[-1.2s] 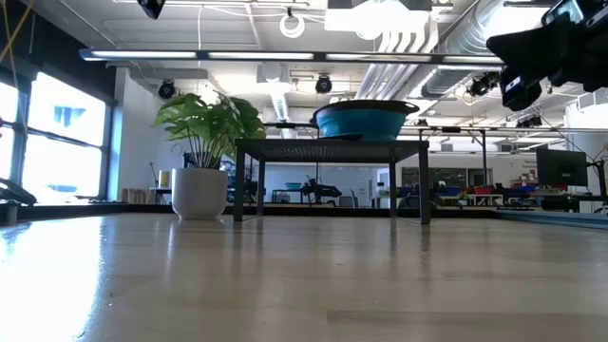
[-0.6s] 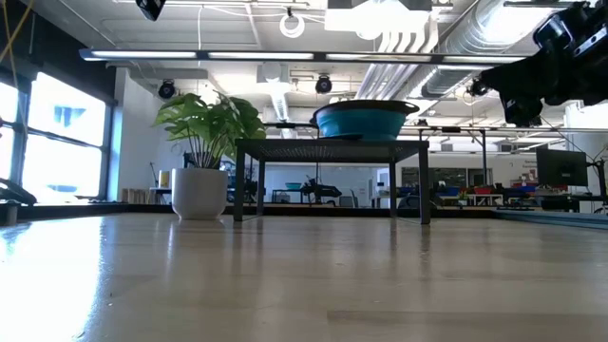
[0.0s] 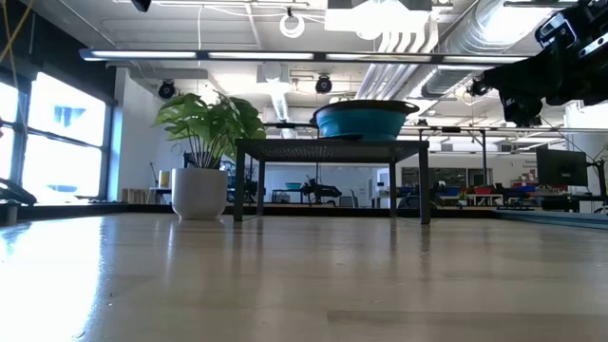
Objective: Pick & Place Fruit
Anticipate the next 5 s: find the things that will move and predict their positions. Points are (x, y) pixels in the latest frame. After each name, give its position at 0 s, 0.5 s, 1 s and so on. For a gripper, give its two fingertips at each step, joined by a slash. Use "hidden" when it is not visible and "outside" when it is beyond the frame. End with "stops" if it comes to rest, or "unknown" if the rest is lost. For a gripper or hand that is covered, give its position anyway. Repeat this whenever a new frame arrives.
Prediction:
robot's left gripper: outside outside outside outside outside outside (121, 15)/(121, 15) (146, 62)/(146, 62) (152, 90)/(151, 90) (157, 97)/(157, 97) (155, 99)/(155, 98)

